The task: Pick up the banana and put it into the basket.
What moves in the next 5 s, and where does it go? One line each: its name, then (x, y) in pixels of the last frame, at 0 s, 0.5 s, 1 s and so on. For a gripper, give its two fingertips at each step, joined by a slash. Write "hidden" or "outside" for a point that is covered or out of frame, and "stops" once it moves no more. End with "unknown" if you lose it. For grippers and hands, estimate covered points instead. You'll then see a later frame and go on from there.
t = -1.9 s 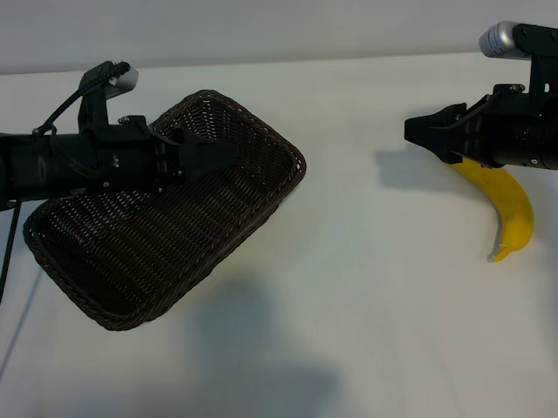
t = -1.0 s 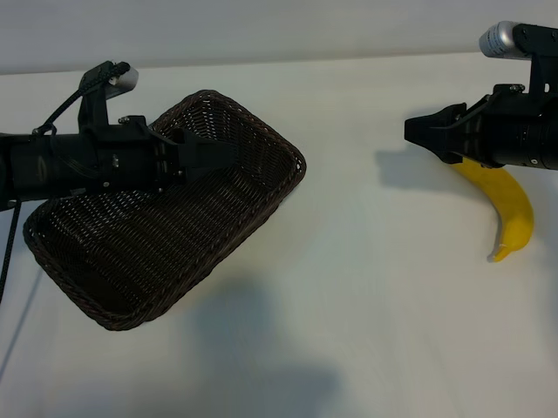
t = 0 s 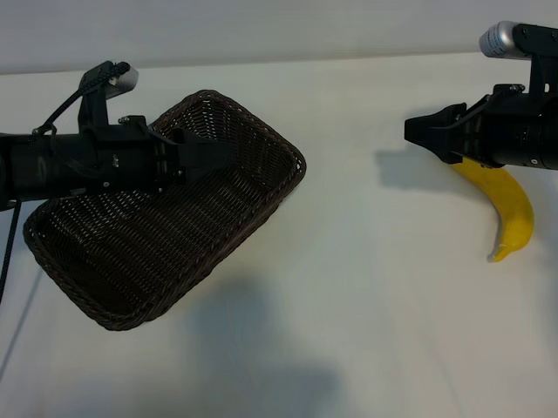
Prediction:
robot's left gripper: (208, 157)/(233, 154) (209, 158)/(233, 153) (204, 178)/(230, 174) (145, 197)/(179, 193) (129, 239)/(165, 233) (86, 253)/(126, 243) (27, 282)/(73, 266) (38, 292)/(79, 269) (39, 283)/(79, 259) (53, 287)/(91, 263) (68, 283)/(104, 260)

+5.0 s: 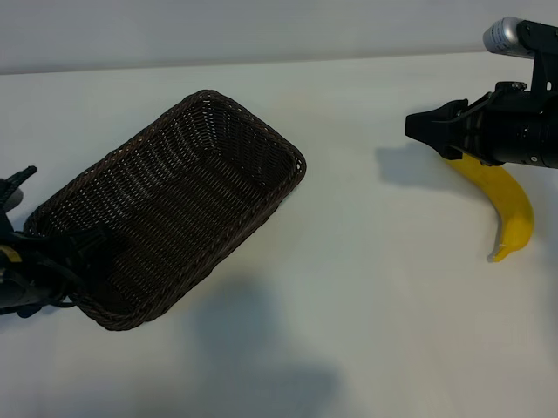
dark brown wicker basket: (164, 208) (174, 214) (183, 219) (194, 214) (222, 208) (241, 204) (252, 202) (259, 199) stops
robot's left gripper: (68, 283)/(104, 260) (82, 271)/(94, 263) (82, 260)/(92, 255) (83, 220)/(94, 216) (110, 207)/(121, 205) (153, 202)/(163, 200) (158, 201)/(167, 198) (158, 201)/(167, 198) (150, 207)/(180, 199) (148, 202)/(181, 194) (138, 190)/(173, 183)

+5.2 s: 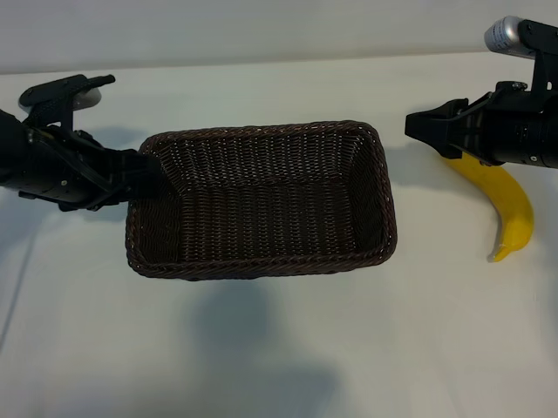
robot's left gripper: (122, 194)/(159, 188) (108, 179)/(146, 173) (48, 206)/(93, 207) outside/(4, 234) outside outside outside outside outside outside outside
robot's right gripper: (413, 125)/(442, 125) (413, 125)/(442, 125) (413, 125)/(442, 125) (413, 125)/(442, 125) (413, 125)/(442, 125) (413, 125)/(442, 125) (413, 125)/(442, 125) (413, 127)/(442, 126) (418, 133)/(447, 130) (430, 136)/(461, 129) (482, 148)/(516, 135)

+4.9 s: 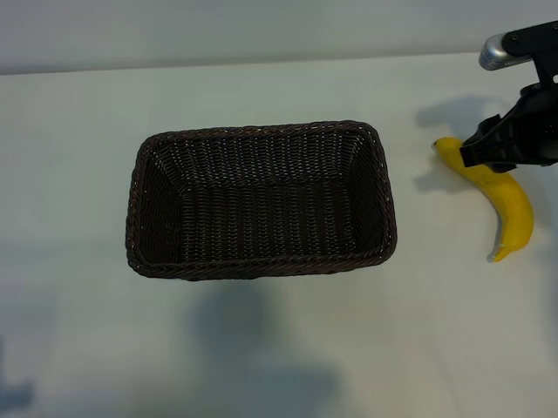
yellow banana: (497, 191) (497, 191) (497, 191) (497, 191) (494, 191) (492, 192) (505, 146) (500, 111) (436, 126) (350, 155) (283, 182)
robot's right gripper: (473, 151)/(507, 139) (480, 160)/(514, 146) (476, 177)/(508, 163) (485, 180)/(517, 167) (482, 197)/(513, 184) (485, 197)/(510, 187) (495, 153)/(523, 142) (508, 111)/(539, 98) (401, 113)/(426, 89) (295, 148)/(314, 116) (279, 191)/(289, 158)

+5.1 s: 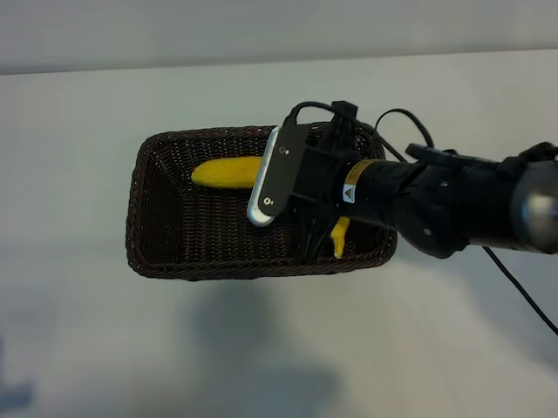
yellow banana: (282, 185) (276, 191) (276, 190) (275, 203) stops
robot's right gripper: (278, 194)/(287, 161) (273, 200)/(281, 169) (273, 200)/(281, 169) (271, 202)/(281, 165) (265, 175)/(276, 138) (268, 153)/(285, 116) (316, 136)/(338, 103) (386, 129)/(413, 104) (451, 148)/(478, 131) (510, 156)/(541, 148) outside

